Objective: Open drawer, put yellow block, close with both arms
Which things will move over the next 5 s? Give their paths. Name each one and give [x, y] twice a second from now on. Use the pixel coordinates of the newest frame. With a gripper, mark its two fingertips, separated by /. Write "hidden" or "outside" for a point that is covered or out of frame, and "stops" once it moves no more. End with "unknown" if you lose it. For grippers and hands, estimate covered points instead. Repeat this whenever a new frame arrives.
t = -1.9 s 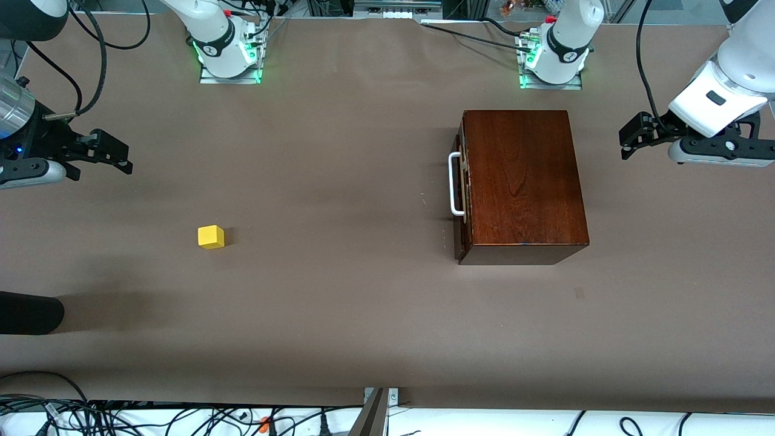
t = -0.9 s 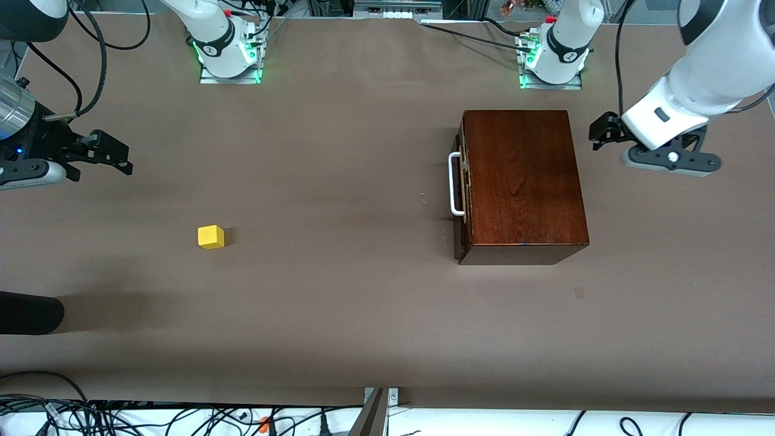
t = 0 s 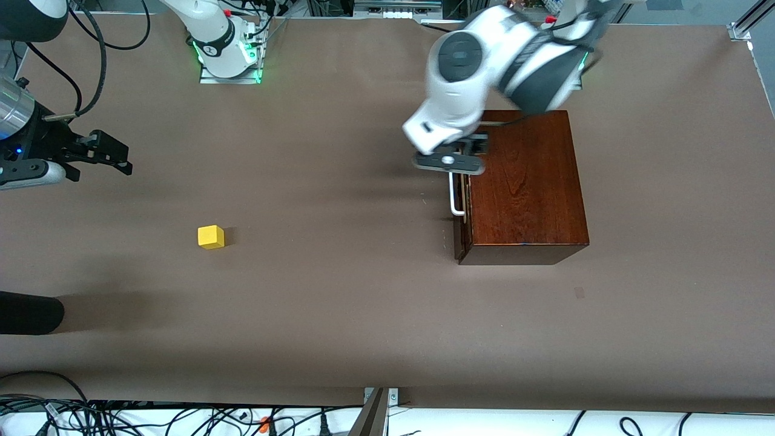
wooden drawer with white handle: [513, 185] [513, 185] [513, 185] [513, 185] [513, 185] [513, 185] [513, 185] [512, 185] [508, 185] [493, 185] [482, 185]
robot's left gripper: [432, 151]/[471, 156] [410, 162]/[444, 165] [424, 176]/[457, 178] [429, 179]/[462, 180] [428, 181]/[460, 182] [422, 177]/[454, 177] [422, 178]/[453, 178] [420, 179]/[452, 178] [414, 179]/[446, 179] [407, 179]/[439, 179] [372, 179]/[406, 181]

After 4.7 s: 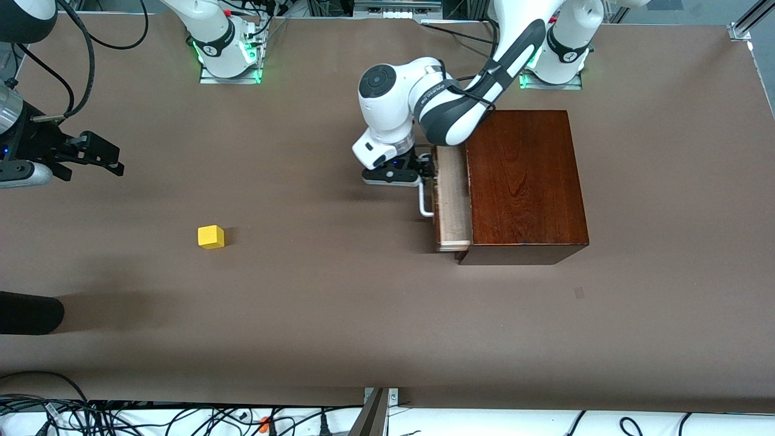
yellow block: [211, 237] [211, 237] [211, 237] [211, 237] [211, 237] [211, 237] [211, 237] [211, 237] [211, 237] [209, 239] [227, 241]
robot's left gripper: [387, 181]/[421, 183] [369, 179]/[404, 182] [383, 176]/[421, 177] [465, 162]/[510, 160] [569, 160]/[616, 164] [619, 174]/[668, 175] [611, 156]/[660, 158] [609, 155]/[658, 158] stops
robot's right gripper: [72, 176]/[120, 171] [71, 176]/[119, 171] [72, 176]/[120, 171] [67, 178]/[117, 174] [92, 195]/[138, 189] [130, 216]/[169, 206] [165, 240]/[199, 230] [184, 247]/[216, 238] [190, 244]/[218, 237] [197, 243]/[217, 238] [214, 248]/[233, 242]

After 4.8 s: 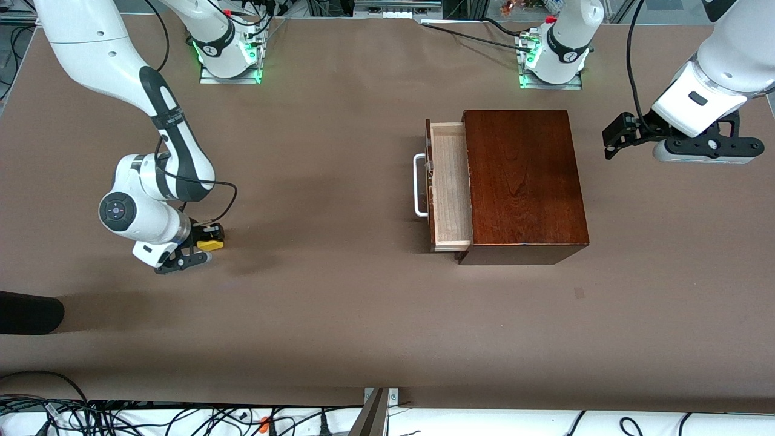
yellow block: [209, 240] [250, 243] [312, 218] [373, 194] [420, 169] [441, 155] [444, 162] [444, 170] stops
robot's right gripper: [200, 243]/[218, 239] [239, 252]/[257, 243] [298, 243]/[315, 229] [368, 212]/[382, 195] [418, 177]/[427, 159] [441, 164]/[447, 146] [447, 174]/[451, 157] [447, 179]/[449, 162] [448, 182]/[449, 165] [442, 191]/[444, 169] [455, 181]/[458, 151]

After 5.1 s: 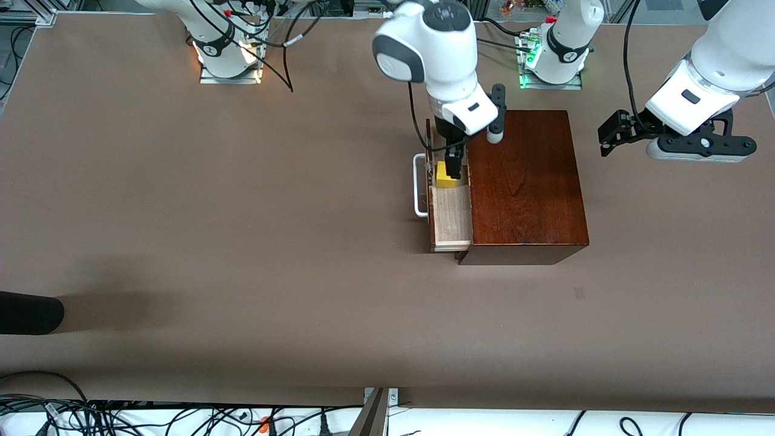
wooden drawer with white handle: [480, 185] [480, 185] [480, 185] [480, 185] [480, 185] [480, 185] [487, 185] [507, 185] [513, 185] stops
robot's left gripper: [604, 152]/[653, 155] [602, 144]/[651, 150] [573, 120]/[609, 148] [484, 127]/[508, 161] [408, 152]/[422, 187] [400, 170]/[398, 203] [411, 168]/[405, 200] [440, 173]/[437, 207] [445, 175]/[443, 208] [443, 140]/[457, 176] [512, 147]/[544, 178]
robot's right gripper: [456, 178]/[460, 147] [391, 183]/[407, 147] [262, 224]/[297, 189] [135, 241]/[184, 214] [82, 156]/[133, 144] [74, 151]/[126, 145] [56, 153]/[110, 150] [61, 157]/[113, 154] [75, 165]/[126, 161] stops

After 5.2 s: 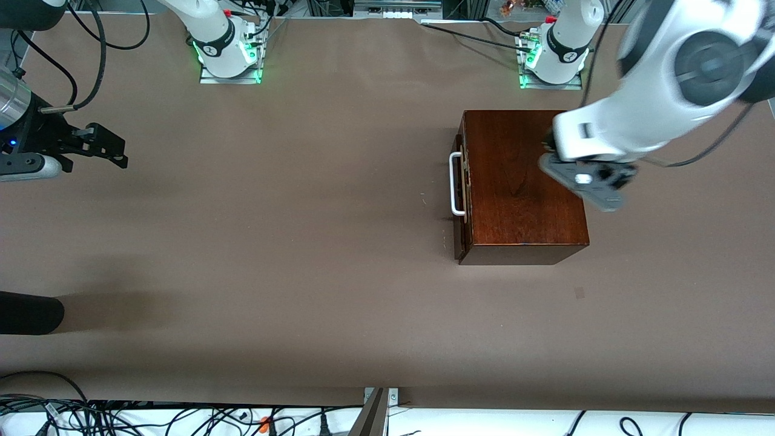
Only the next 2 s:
robot's left gripper: [551, 155]/[590, 181] [619, 169]/[671, 179] [621, 164]/[670, 167] stops

